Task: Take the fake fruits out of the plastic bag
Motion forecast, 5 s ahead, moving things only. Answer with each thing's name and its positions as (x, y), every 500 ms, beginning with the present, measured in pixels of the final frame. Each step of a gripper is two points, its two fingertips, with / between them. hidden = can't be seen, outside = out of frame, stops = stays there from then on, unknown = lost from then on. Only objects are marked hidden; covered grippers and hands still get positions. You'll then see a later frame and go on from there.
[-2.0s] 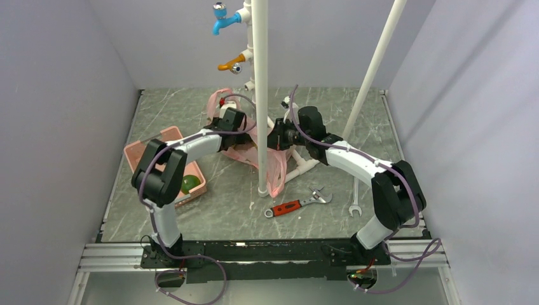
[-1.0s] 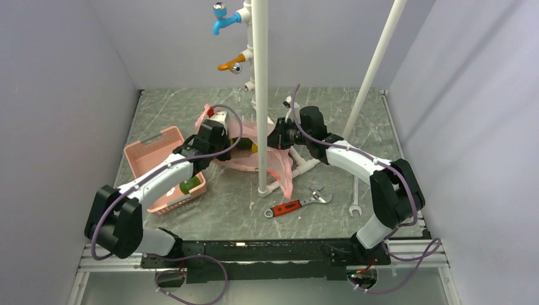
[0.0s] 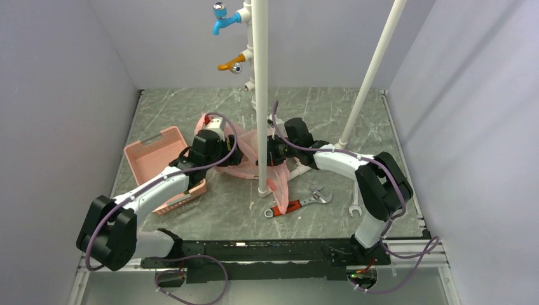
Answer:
pink plastic bag: (249, 156) (245, 155) (244, 152) (245, 143) (244, 126) (241, 138) (242, 144) (245, 150) (245, 154) stops
yellow-green fake starfruit: hidden (229, 158) (229, 158) (224, 156) (226, 135) (228, 135) hidden hidden hidden hidden hidden
dark green fake avocado: hidden (242, 143) (243, 144) (242, 140) (243, 129) (241, 127) (241, 130) hidden hidden hidden hidden
robot's left gripper: (225, 155)/(242, 154) (223, 165)/(241, 168) (223, 175)/(241, 178) (222, 132)/(242, 133) (211, 113)/(231, 113) (229, 157)/(241, 159) (240, 143)/(247, 144) (251, 152)/(260, 152) (247, 170)/(262, 172) (235, 149)/(254, 150) (233, 144)/(245, 145)
robot's right gripper: (257, 163)/(257, 163) (259, 147)/(260, 146) (258, 121)/(258, 121) (258, 108)/(259, 108) (255, 92)/(255, 92) (255, 129)/(255, 129) (249, 124)/(249, 124) (249, 126)/(250, 126) (260, 143)/(260, 143) (261, 146)/(261, 146) (257, 142)/(257, 142)

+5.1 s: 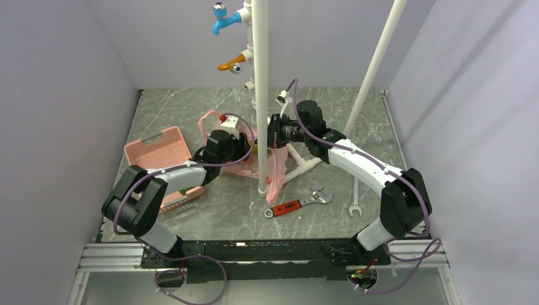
yellow fake fruit: (253, 147) (253, 147) (253, 147) (253, 147) (252, 147) (249, 148) (234, 159) (194, 162) hidden hidden (186, 169)
robot's left gripper: (240, 146)/(251, 148) (243, 147)/(259, 147) (247, 137)/(262, 137) (250, 139)/(264, 138) (254, 137)/(263, 137) (246, 141)/(255, 141) (226, 159)/(236, 160) (177, 161)/(190, 160) (166, 163)/(177, 159) (176, 166)/(186, 162) (175, 170)/(193, 162)

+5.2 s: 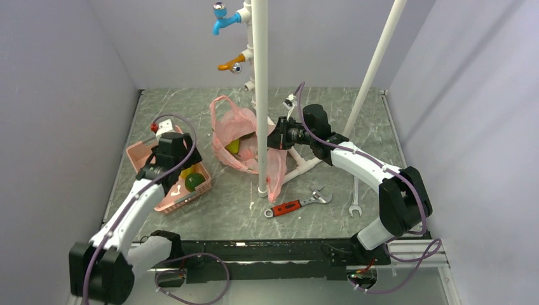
pink plastic bag: (249, 146) (248, 146) (248, 146) (248, 147) (248, 146) (247, 145) (246, 142) (244, 141) (242, 143) (241, 144) (240, 138)
robot's left gripper: (177, 161)/(196, 153) (218, 157)/(233, 157) (244, 144)/(255, 145) (243, 144)/(250, 145) (230, 136)/(240, 136) (218, 136)/(235, 135) (215, 132)/(233, 128) (214, 133)/(232, 128) (209, 139)/(229, 133) (206, 140)/(226, 133) (208, 136)/(227, 127)
robot's right gripper: (262, 143)/(262, 143) (255, 139)/(255, 139) (254, 140)/(254, 140) (254, 139)/(254, 139) (254, 139)/(254, 139) (254, 139)/(254, 139) (253, 140)/(253, 140) (251, 137)/(251, 137) (252, 149)/(252, 149) (254, 152)/(254, 151) (248, 145)/(248, 145)

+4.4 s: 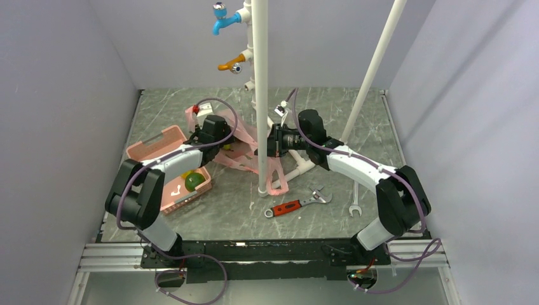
pink plastic bag: (242, 145) (240, 139) (238, 134) (240, 135) (241, 136) (241, 136) stops
yellow-green fake starfruit: (226, 144) hidden hidden hidden (228, 126) hidden hidden hidden hidden hidden (235, 125)
robot's left gripper: (206, 141)/(226, 134) (207, 138)/(226, 129) (213, 135)/(231, 126) (218, 128)/(232, 122) (221, 132)/(228, 129) (223, 135)/(234, 132) (239, 128)/(247, 125) (240, 125)/(256, 117) (244, 125)/(253, 120) (234, 129)/(241, 126) (241, 137)/(249, 134)
robot's right gripper: (255, 152)/(255, 152) (248, 145)/(248, 145) (247, 145)/(247, 145) (247, 142)/(247, 142) (248, 141)/(249, 141) (253, 148)/(254, 148) (254, 135)/(255, 135) (253, 135)/(254, 135) (253, 135)/(254, 135) (260, 139)/(260, 139) (264, 138)/(267, 138)

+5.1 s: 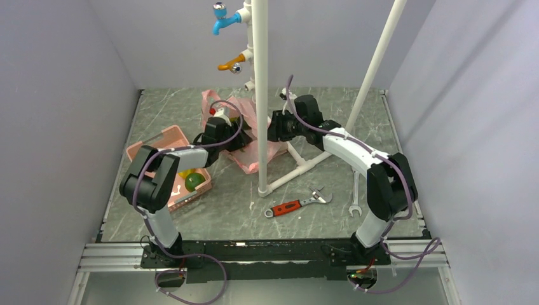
pink plastic bag: (244, 134) (242, 136) (241, 141) (241, 143) (243, 142) (242, 145) (240, 147) (241, 145) (243, 143) (245, 146) (248, 153)
yellow-green fake starfruit: (234, 124) (230, 128) (226, 130) (225, 130) (227, 130) hidden hidden hidden hidden (232, 142) hidden
dark green fake avocado: hidden (238, 127) (238, 128) (238, 128) (241, 127) (242, 134) (242, 141) hidden hidden hidden hidden
robot's left gripper: (244, 143)/(252, 140) (244, 163)/(253, 160) (227, 154)/(241, 149) (219, 149)/(234, 144) (227, 146)/(239, 142) (237, 138)/(248, 136) (224, 140)/(242, 137) (219, 143)/(238, 139) (217, 138)/(236, 130) (218, 149)/(236, 141) (223, 158)/(243, 151)
robot's right gripper: (263, 138)/(269, 137) (255, 148)/(274, 141) (250, 126)/(267, 119) (241, 132)/(262, 120) (249, 134)/(252, 132) (246, 128)/(247, 128) (248, 136)/(248, 136) (249, 141)/(249, 141) (250, 143)/(250, 143) (248, 145)/(248, 145) (259, 168)/(259, 168)

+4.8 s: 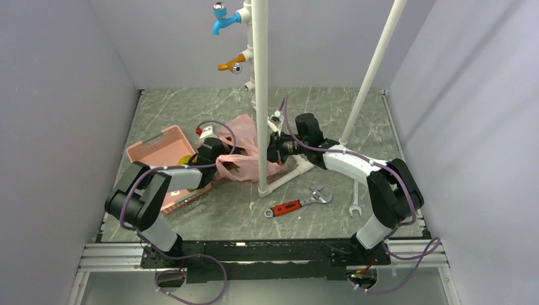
yellow-green fake starfruit: hidden hidden (239, 152) (229, 157) (226, 158) (221, 160) (221, 174) (221, 184) (220, 188) (219, 182) (218, 179)
robot's left gripper: (222, 159)/(240, 152) (225, 150)/(244, 140) (230, 145)/(243, 138) (235, 147)/(249, 143) (234, 144)/(247, 142) (221, 144)/(234, 142) (231, 166)/(241, 162) (230, 176)/(242, 174) (224, 179)/(238, 179) (224, 169)/(238, 169) (223, 169)/(237, 169)
robot's right gripper: (256, 163)/(257, 163) (258, 162)/(258, 162) (258, 157)/(258, 157) (265, 161)/(265, 161) (267, 155)/(267, 155) (267, 150)/(267, 149) (263, 146)/(264, 146) (262, 130)/(262, 130) (259, 119)/(260, 119) (255, 142)/(268, 135) (243, 137)/(258, 118)

